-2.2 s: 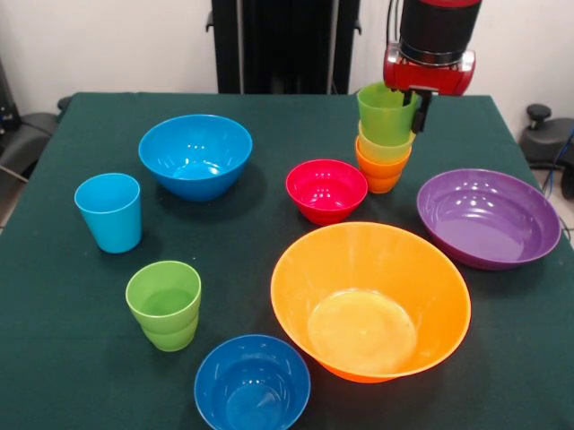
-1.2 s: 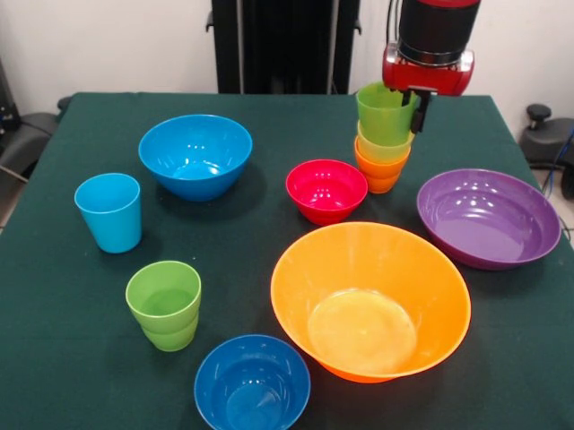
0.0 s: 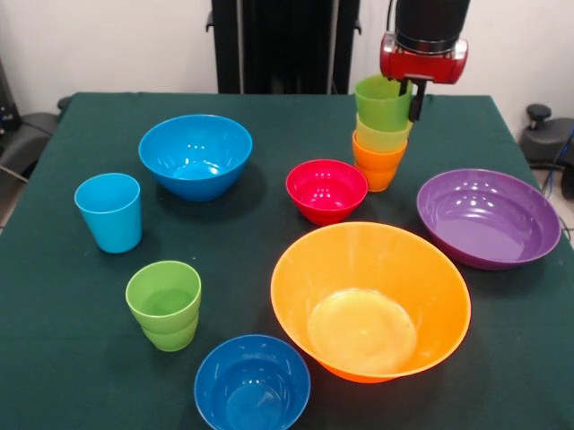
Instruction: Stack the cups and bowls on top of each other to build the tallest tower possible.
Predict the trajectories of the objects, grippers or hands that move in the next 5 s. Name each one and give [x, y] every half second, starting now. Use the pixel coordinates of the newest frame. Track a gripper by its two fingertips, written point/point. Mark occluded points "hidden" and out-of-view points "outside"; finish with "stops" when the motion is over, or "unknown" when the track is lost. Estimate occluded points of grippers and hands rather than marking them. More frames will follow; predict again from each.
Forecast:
translucent green cup: [383, 110] [384, 110] [385, 111] [384, 112] [381, 114] [379, 121] [382, 125] stops
gripper: [409, 122]/[409, 122] [410, 123]/[410, 123] [412, 124]/[392, 121] [409, 122]/[380, 117] [409, 123]/[379, 118] [403, 114]/[372, 109] [411, 103]/[378, 98] [407, 92]/[376, 87] [388, 91]/[356, 84] [362, 116]/[329, 107] [318, 141]/[286, 132]

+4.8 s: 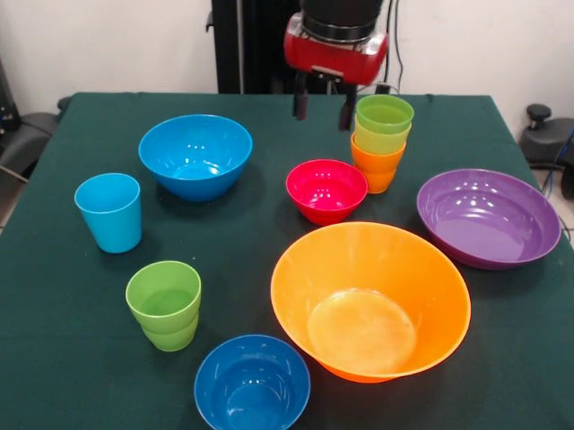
small red bowl: [326, 191] [326, 191] [326, 191] [326, 191] [326, 191] [325, 190] [321, 187] [317, 182] [312, 182] [317, 185] [324, 183]
gripper: [333, 133]/[301, 124] [303, 154]/[273, 145] [329, 163]/[300, 158] [347, 168]/[317, 165] [340, 170]/[311, 168] [338, 172]/[309, 171] [334, 177]/[306, 177] [328, 177]/[300, 177] [321, 180]/[293, 179] [327, 186]/[298, 186] [329, 185]/[299, 184]

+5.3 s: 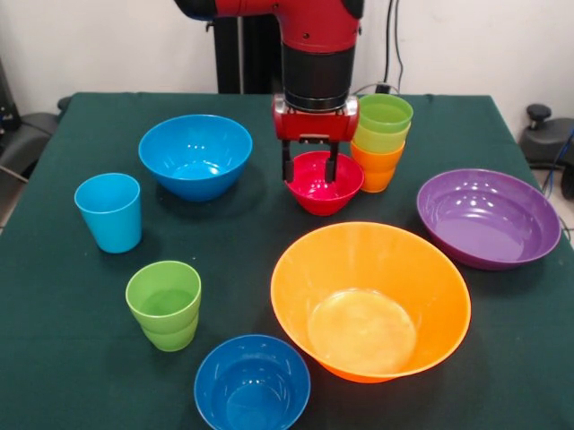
small red bowl: [324, 183] [324, 183] [324, 183] [324, 183] [324, 183] [324, 183] [322, 185] [326, 187] [327, 188] [326, 189] [312, 193]
gripper: [327, 183]/[296, 183] [324, 182]/[293, 181] [324, 183]/[293, 182] [316, 183]/[286, 182] [309, 188]/[280, 187] [314, 198]/[286, 198] [311, 200]/[289, 200] [305, 203]/[296, 203] [305, 203]/[296, 204] [301, 206]/[292, 206] [281, 209]/[275, 209]

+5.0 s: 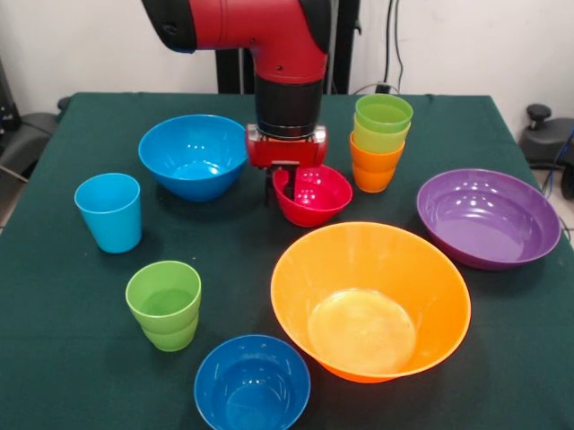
small red bowl: [312, 193] [290, 202] [273, 202] [282, 197] [294, 193] [295, 182] [315, 155] [342, 132] [358, 111] [372, 84] [383, 70]
gripper: [277, 209]/[272, 209] [250, 211]/[250, 211] [240, 210]/[240, 210] [253, 207]/[253, 207] [264, 203]/[264, 203] [264, 191]/[264, 191] [284, 167]/[284, 167] [314, 144]/[314, 144] [325, 125]/[325, 125] [340, 99]/[340, 99] [349, 87]/[349, 87]

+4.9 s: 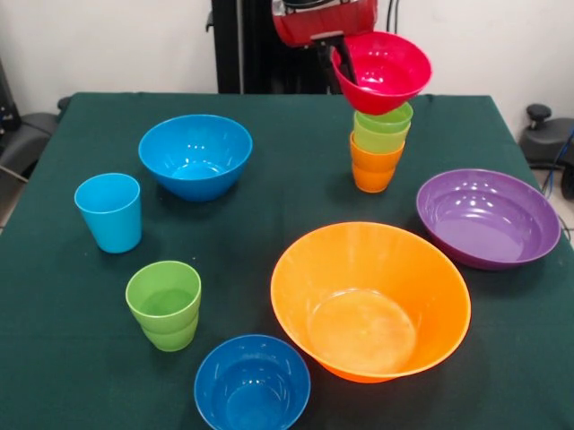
small red bowl: [381, 72] [391, 64] [409, 58] [424, 58] [421, 60] [407, 70] [397, 83] stops
gripper: [346, 90]/[346, 90] [357, 82]/[357, 82] [376, 77]/[376, 77] [391, 78]/[391, 78] [385, 79]/[385, 79] [372, 91]/[372, 91] [362, 104]/[362, 104] stops

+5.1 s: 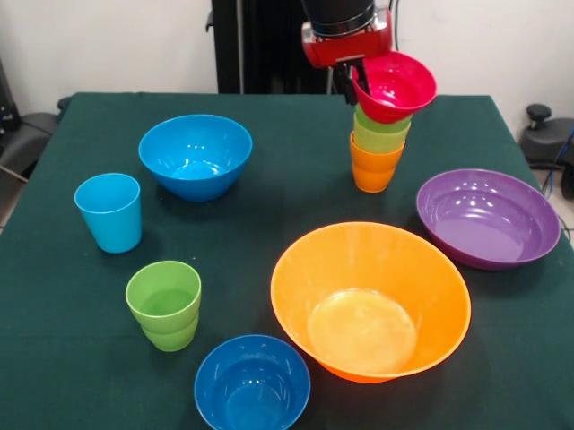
small red bowl: [394, 86] [396, 78] [398, 74] [401, 75] [399, 76] [395, 78] [391, 84] [393, 87] [393, 88] [396, 91] [398, 91]
gripper: [362, 103]/[362, 103] [365, 95]/[365, 95] [370, 91]/[370, 91] [372, 93]/[372, 93] [371, 92]/[371, 92] [365, 96]/[365, 96] [362, 100]/[362, 100] [363, 103]/[363, 103] [363, 105]/[363, 105] [367, 107]/[367, 107] [370, 109]/[370, 109]

